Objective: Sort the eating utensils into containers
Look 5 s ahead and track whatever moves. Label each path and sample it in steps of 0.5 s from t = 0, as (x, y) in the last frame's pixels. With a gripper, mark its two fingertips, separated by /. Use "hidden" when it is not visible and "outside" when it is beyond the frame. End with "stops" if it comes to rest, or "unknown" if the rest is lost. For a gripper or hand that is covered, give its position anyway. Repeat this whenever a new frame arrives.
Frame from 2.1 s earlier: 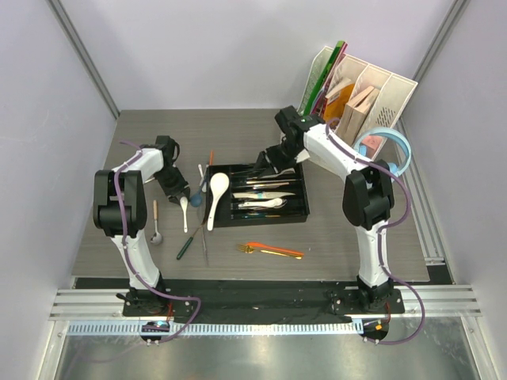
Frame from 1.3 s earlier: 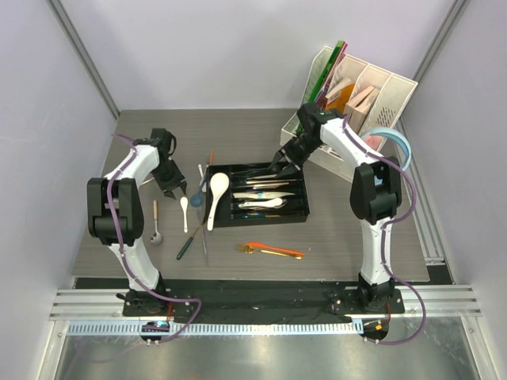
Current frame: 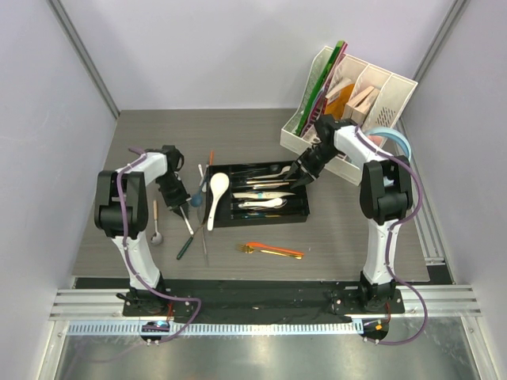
small white spoon: (185, 218) (185, 197) (221, 173) (264, 174) (280, 182) (286, 184) (293, 195) (292, 197) (290, 199) (282, 203) (270, 204)
robot's left gripper: (187, 218)/(187, 218) (177, 192)/(177, 192) (213, 182)/(213, 182) (241, 182)/(241, 182) (245, 186)/(245, 186) (259, 190)/(259, 190) (263, 197)/(263, 197) (261, 203)/(261, 203) (261, 202)/(262, 205) (248, 193)/(254, 201) (193, 154)/(206, 153)
robot's right gripper: (285, 180)/(291, 187) (291, 186)/(297, 193) (298, 184)/(304, 191) (314, 176)/(318, 184) (314, 170)/(319, 178) (317, 157)/(322, 166) (316, 156)/(322, 165) (316, 156)/(321, 165) (315, 160)/(321, 169) (315, 156)/(320, 166) (308, 158)/(313, 168)

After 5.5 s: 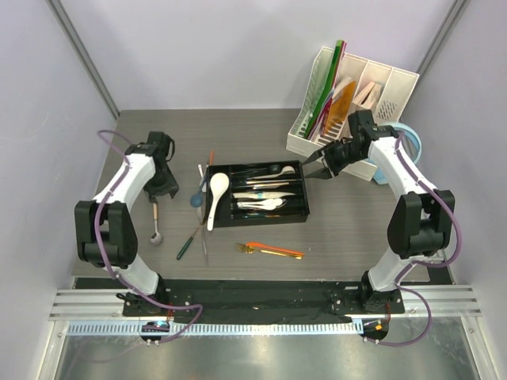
wooden-handled metal spoon: (156, 224) (156, 224) (156, 224) (161, 223) (170, 206) (186, 186) (229, 172) (262, 177) (264, 194) (261, 204) (263, 203)
robot's left gripper: (158, 202)/(170, 197) (149, 216)/(161, 210) (153, 221)/(165, 215) (159, 221)/(162, 219) (168, 220)/(168, 220) (185, 185)/(185, 185) (231, 157)/(231, 157) (267, 173)/(267, 173) (257, 192)/(257, 192) (255, 204)/(255, 204) (257, 205)/(257, 205)
robot's right gripper: (301, 166)/(306, 176) (300, 173)/(305, 183) (299, 169)/(303, 178) (298, 169)/(303, 178) (298, 170)/(302, 179) (300, 171)/(304, 181) (302, 172)/(306, 180) (330, 185)/(333, 193) (338, 194)/(341, 202) (337, 198)/(340, 206) (337, 199)/(340, 208)

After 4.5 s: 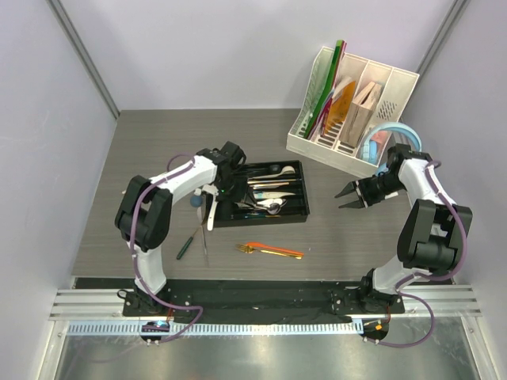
wooden-handled metal spoon: (261, 205) (263, 203) (267, 199) (268, 197) stops
robot's left gripper: (254, 205)/(254, 205) (257, 205)/(257, 205) (261, 198)/(261, 198) (262, 197)/(262, 195) (263, 190)/(264, 184) (244, 142)/(244, 134) (190, 161)/(196, 154) (184, 186)/(192, 181) (189, 177)/(197, 172) (192, 175)/(199, 170) (198, 175)/(205, 170)
robot's right gripper: (337, 198)/(340, 207) (337, 199)/(340, 208) (337, 200)/(340, 208) (336, 201)/(339, 210) (336, 200)/(339, 209) (335, 204)/(338, 213) (334, 198)/(337, 208) (326, 189)/(330, 198) (325, 187)/(329, 196) stops

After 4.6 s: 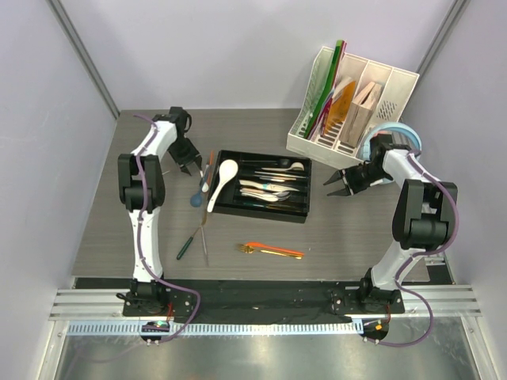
small white spoon: (203, 179) (200, 182) (197, 186) (194, 192) (192, 194) (189, 200) stops
blue spoon: (200, 190) (197, 192) (195, 193) (191, 199) (189, 200) (192, 206) stops
robot's left gripper: (193, 174)/(200, 170) (198, 175)/(205, 171) (197, 178)/(197, 178) (192, 186)/(195, 185) (190, 187)/(194, 186) (190, 196)/(190, 196) (188, 195)/(192, 194) (185, 194)/(189, 193) (178, 183)/(182, 181) (180, 197)/(184, 195) (181, 197)/(185, 195)

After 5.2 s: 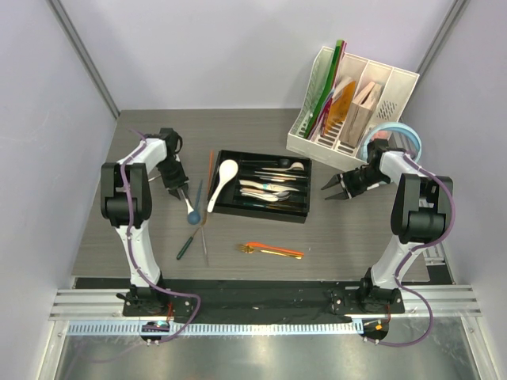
small white spoon: (188, 203) (188, 203) (188, 203) (185, 203) (182, 201) (179, 197) (193, 183) (238, 160) (258, 170) (271, 188) (264, 198)
robot's left gripper: (182, 199)/(186, 197) (182, 198)/(186, 197) (183, 196)/(187, 195) (183, 198)/(186, 196) (180, 204)/(180, 204) (177, 189)/(177, 189) (179, 176)/(179, 176) (227, 146)/(227, 146) (265, 173)/(265, 173) (262, 183)/(262, 183) (253, 195)/(253, 195)
robot's right gripper: (323, 190)/(326, 199) (323, 190)/(326, 199) (323, 190)/(326, 199) (323, 190)/(326, 198) (323, 190)/(326, 198) (323, 190)/(326, 198) (323, 189)/(327, 197) (325, 187)/(328, 195) (331, 189)/(333, 197) (330, 199)/(332, 208) (329, 205)/(331, 214)

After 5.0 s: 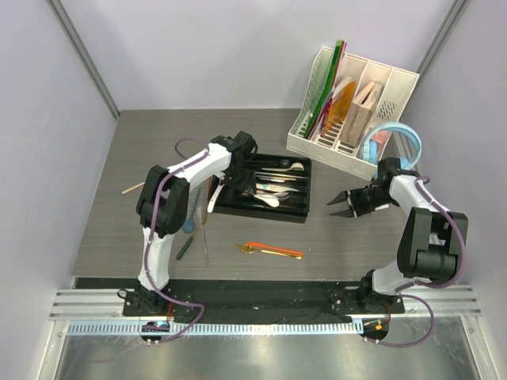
blue spoon: (192, 213) (192, 213) (192, 213) (192, 213) (192, 213) (192, 213) (191, 213) (190, 214) (196, 205) (216, 168) (257, 168)
robot's left gripper: (253, 195)/(253, 195) (251, 190)/(251, 190) (252, 187)/(254, 185) (213, 160)/(217, 155) (182, 211)/(188, 208) (182, 213)/(189, 211) (185, 213)/(193, 210) (189, 218)/(192, 217) (190, 212)/(190, 212) (214, 172)/(214, 172) (271, 160)/(271, 160)
robot's right gripper: (329, 205)/(331, 214) (329, 206)/(331, 215) (329, 206)/(331, 215) (329, 203)/(331, 212) (330, 197)/(332, 205) stops

